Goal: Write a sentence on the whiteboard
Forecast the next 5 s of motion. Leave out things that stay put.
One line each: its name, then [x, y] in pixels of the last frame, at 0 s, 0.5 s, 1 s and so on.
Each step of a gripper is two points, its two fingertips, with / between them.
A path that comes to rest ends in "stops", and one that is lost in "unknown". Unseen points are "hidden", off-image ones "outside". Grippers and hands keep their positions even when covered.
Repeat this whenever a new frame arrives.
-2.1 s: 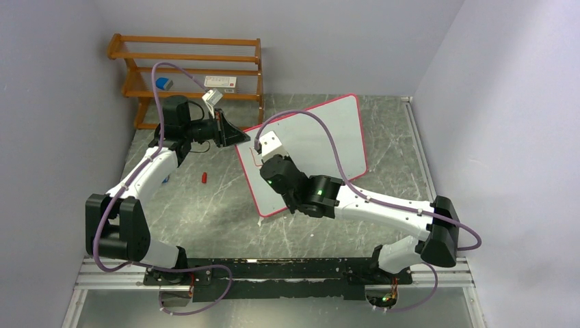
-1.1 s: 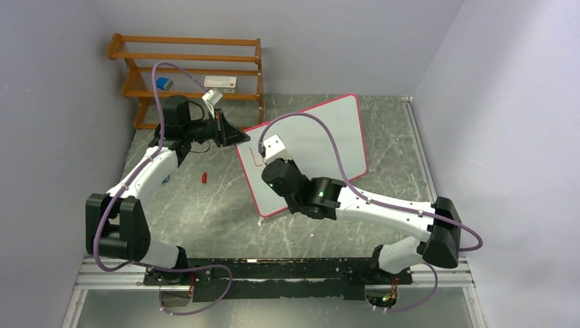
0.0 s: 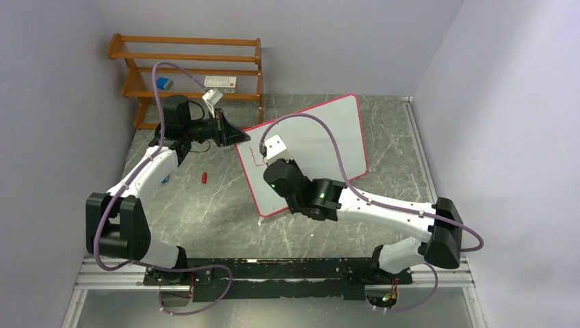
robot's right gripper: [282, 166]/[284, 165] [283, 163]/[284, 162] [285, 162]/[286, 161] [292, 162]/[293, 161] stops

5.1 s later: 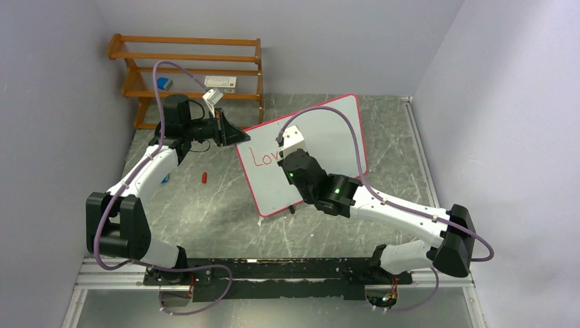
white marker with red ink: hidden hidden hidden hidden hidden [295, 157] [306, 151] [308, 147] [307, 144] stops
robot's right gripper: [289, 159]/[291, 158] [288, 162]/[290, 161] [289, 164]/[290, 163] [291, 165]/[293, 164] [294, 165]/[296, 164] [297, 164]/[299, 163] [308, 155]/[310, 154] [311, 150]/[312, 149] [307, 148]/[308, 147] stops

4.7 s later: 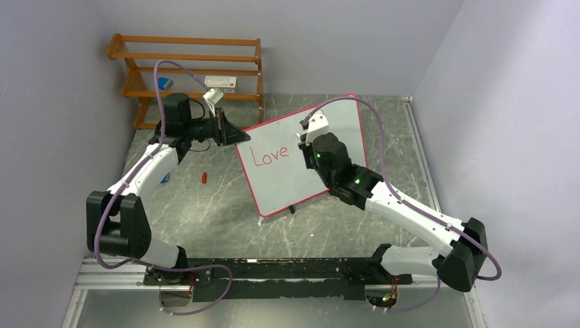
white marker with red ink: [304, 140] [305, 143] [307, 149] [308, 152] [309, 153] [308, 151] [307, 148] [308, 147] [310, 150] stops
robot's right gripper: [306, 144]/[307, 143] [306, 147]/[308, 146] [308, 153]/[310, 153] [309, 157]/[311, 156] [310, 159]/[312, 158] [309, 154]/[311, 153] [309, 152]/[311, 151] [311, 151]/[313, 150] [312, 154]/[314, 153] stops

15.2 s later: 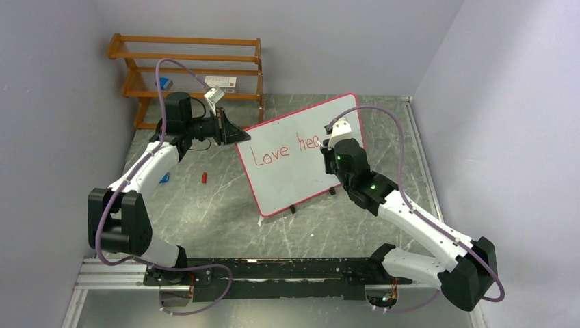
white marker with red ink: [326, 147] [328, 150] [329, 150] [331, 143] [327, 136] [327, 135] [329, 143] stops
robot's right gripper: [326, 151]/[328, 150] [328, 154]/[330, 154] [329, 154]/[331, 153] [331, 146]/[332, 146] [327, 139]/[329, 138] [327, 138]/[329, 137] [329, 146]/[331, 146] [330, 151]/[332, 150] [331, 152]/[332, 151] [332, 153]/[333, 153] [333, 149]/[334, 148]

